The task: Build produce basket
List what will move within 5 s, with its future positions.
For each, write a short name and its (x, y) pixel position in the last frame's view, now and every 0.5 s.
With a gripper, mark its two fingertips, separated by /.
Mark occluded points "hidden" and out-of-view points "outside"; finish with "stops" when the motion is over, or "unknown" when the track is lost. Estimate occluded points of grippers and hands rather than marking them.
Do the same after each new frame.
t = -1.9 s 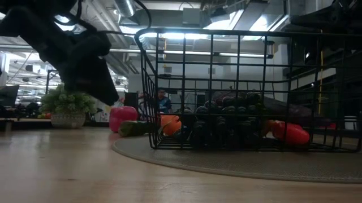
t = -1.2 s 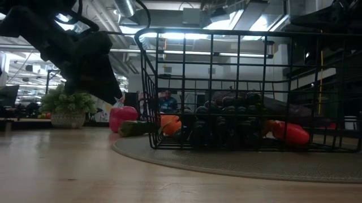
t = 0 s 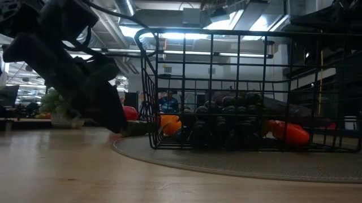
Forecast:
green cucumber: (141, 128) (141, 128) (141, 128) (142, 127) (149, 101) (169, 47) (192, 9) (205, 4) (215, 15) (233, 72) (233, 99)
left gripper: (118, 133)/(127, 128) (115, 135)/(125, 130) (115, 135)/(123, 131) (117, 133)/(123, 130) (126, 106)/(131, 101) (148, 57)/(152, 50) (166, 20)/(169, 14) (175, 20)/(179, 13) (183, 20)/(187, 14) (188, 25)/(192, 17) (189, 27)/(193, 18)

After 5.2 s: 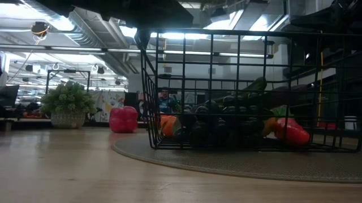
pink-red bell pepper: (123, 120) (123, 120) (123, 120) (123, 120) (123, 120) (123, 120) (123, 120) (124, 120) (132, 120) stops
left gripper: (189, 27)/(193, 18) (189, 27)/(193, 18) (189, 27)/(193, 19) (188, 33)/(193, 23) (182, 41)/(189, 29) (140, 66)/(149, 59) (90, 101)/(102, 101) (103, 122)/(117, 121) (129, 120)/(145, 118) (142, 112)/(156, 111) (132, 108)/(145, 107)
right gripper: (290, 23)/(294, 19) (290, 23)/(294, 19) (287, 25)/(291, 21) (282, 30)/(286, 26) (282, 30)/(286, 26) (282, 30)/(286, 26) (282, 30)/(286, 26) (282, 31)/(286, 26) (281, 39)/(284, 30) (282, 67)/(283, 38) (283, 74)/(283, 40)

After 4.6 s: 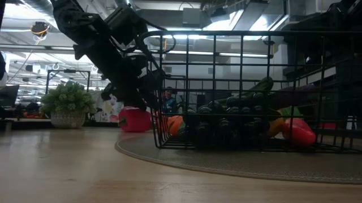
left gripper: (144, 111)/(157, 109) (129, 107)/(142, 107) (115, 104)/(127, 104) (115, 102)/(127, 102) (116, 102)/(127, 102) (116, 102)/(127, 101) (102, 98)/(112, 96) (102, 107)/(113, 106) (106, 117)/(116, 117) (110, 123)/(119, 123) (115, 125)/(123, 125)
right gripper: (283, 73)/(283, 39) (283, 74)/(283, 41) (283, 74)/(283, 42) (284, 77)/(284, 44) (282, 77)/(282, 44) (280, 68)/(281, 41) (275, 40)/(277, 28) (265, 41)/(268, 36) (263, 43)/(266, 39) (264, 44)/(268, 40) (268, 46)/(271, 42)

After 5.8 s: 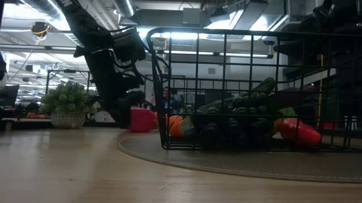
pink-red bell pepper: (139, 120) (160, 65) (180, 10) hidden (221, 101) stops
left gripper: (123, 128)/(130, 127) (145, 74)/(153, 71) (168, 20)/(176, 16) outside outside outside (173, 8)/(183, 12) (148, 50)/(155, 49) (134, 72)/(137, 71) (130, 101)/(135, 100) (114, 105)/(117, 103)
right gripper: (274, 50)/(275, 46) (274, 50)/(275, 46) (274, 50)/(275, 46) (274, 50)/(275, 46) (274, 50)/(275, 46) (274, 50)/(275, 46) (274, 52)/(275, 48) (274, 52)/(275, 48) (273, 55)/(275, 51) (275, 59)/(274, 50) (275, 59)/(274, 48)

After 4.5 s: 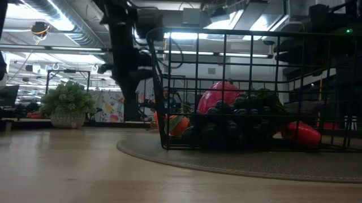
left gripper: (130, 101)/(135, 100) (114, 105)/(117, 103) (105, 90)/(109, 88) (108, 80)/(112, 78) (144, 94)/(148, 91) (150, 113)/(155, 111) (145, 123)/(150, 121) (158, 124)/(163, 122) (166, 122)/(171, 120) (151, 103)/(155, 101) (127, 71)/(131, 69)

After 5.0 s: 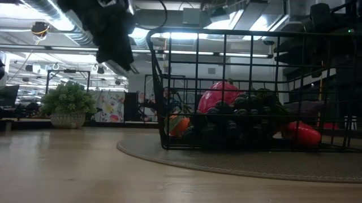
yellow lemon: hidden hidden hidden hidden hidden hidden hidden hidden (203, 28) (198, 44) (192, 63)
left gripper: (127, 71)/(131, 69) (115, 66)/(119, 63) (108, 74)/(111, 68) (106, 68)/(107, 56) (105, 68)/(106, 58) (104, 72)/(105, 64) (102, 76)/(104, 70) (99, 89)/(100, 81) (98, 94)/(100, 86) stops
right gripper: (275, 60)/(274, 51) (275, 56)/(275, 46) (274, 38)/(273, 27) (258, 44)/(257, 36) (237, 76)/(233, 70) (237, 92)/(231, 89) (236, 109)/(229, 107) (234, 101)/(227, 99) (219, 39)/(210, 33) (215, 24)/(205, 17) (215, 24)/(204, 18)

